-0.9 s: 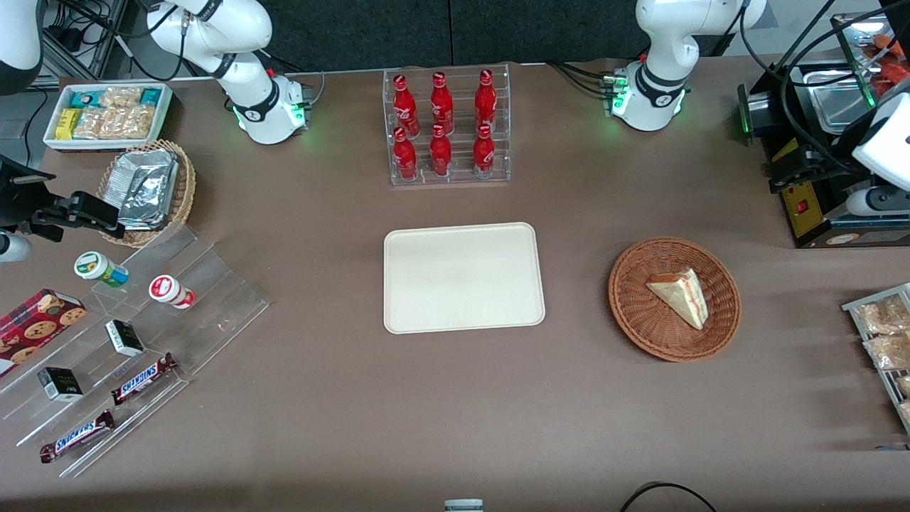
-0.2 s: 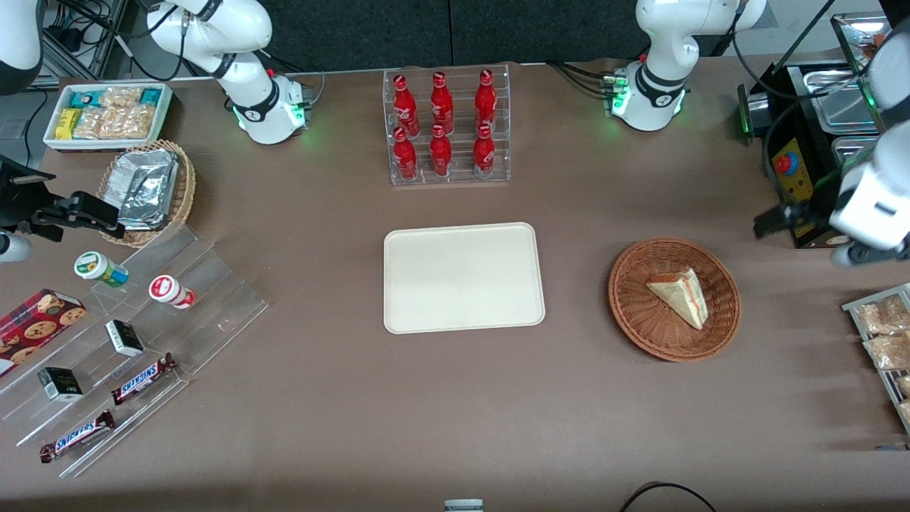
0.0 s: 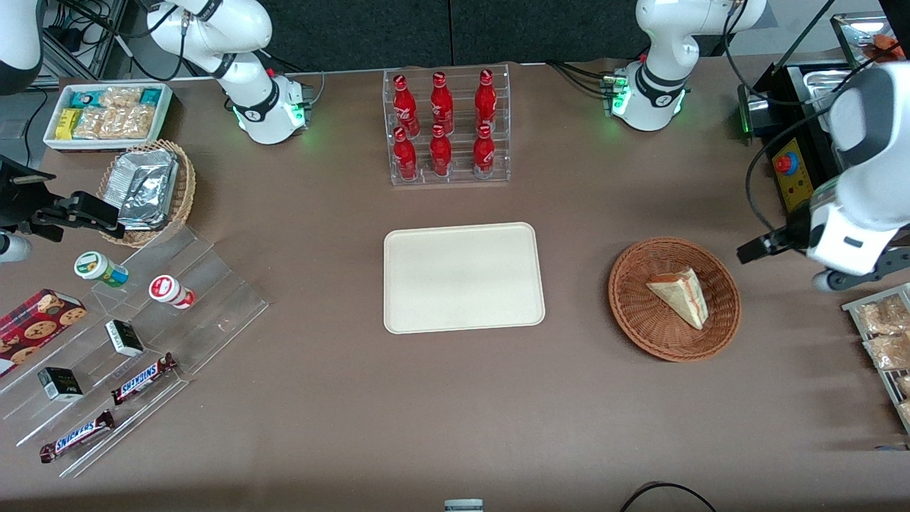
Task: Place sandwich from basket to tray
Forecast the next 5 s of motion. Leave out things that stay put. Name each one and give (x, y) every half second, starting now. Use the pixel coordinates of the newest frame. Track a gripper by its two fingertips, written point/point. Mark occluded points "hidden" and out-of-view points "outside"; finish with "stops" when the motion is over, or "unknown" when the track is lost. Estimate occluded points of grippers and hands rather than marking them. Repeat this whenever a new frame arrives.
triangular sandwich: (681, 296) (681, 296) (681, 296) (681, 296) (681, 296) (673, 293) (665, 289) (621, 285) (543, 292) (492, 297) (473, 295)
gripper: (742, 259)/(787, 242) (709, 284)/(737, 256) (687, 287)/(711, 259) (679, 294)/(701, 266) (673, 297)/(695, 270) (675, 291)/(685, 279) (678, 279)/(683, 275) (618, 263)/(625, 260) (533, 260)/(540, 259) (473, 278)/(479, 277) (460, 280)/(466, 279)

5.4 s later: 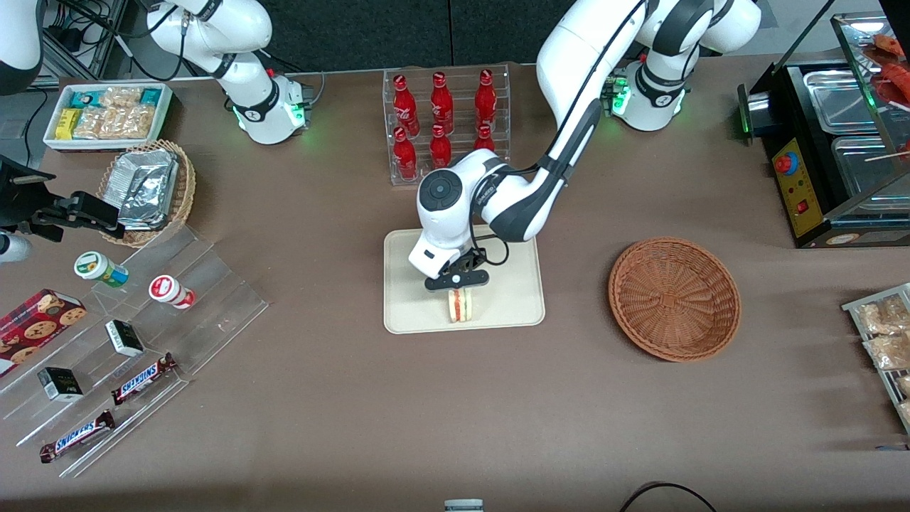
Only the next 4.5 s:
gripper: (455, 275)/(461, 274) (455, 271)/(461, 270) (447, 264)/(460, 263) (436, 265)/(474, 259) (475, 273)/(517, 256) (555, 270)/(602, 252) (662, 249)/(717, 238) (755, 216)/(814, 215) (774, 197)/(834, 198) (774, 203)/(833, 204)

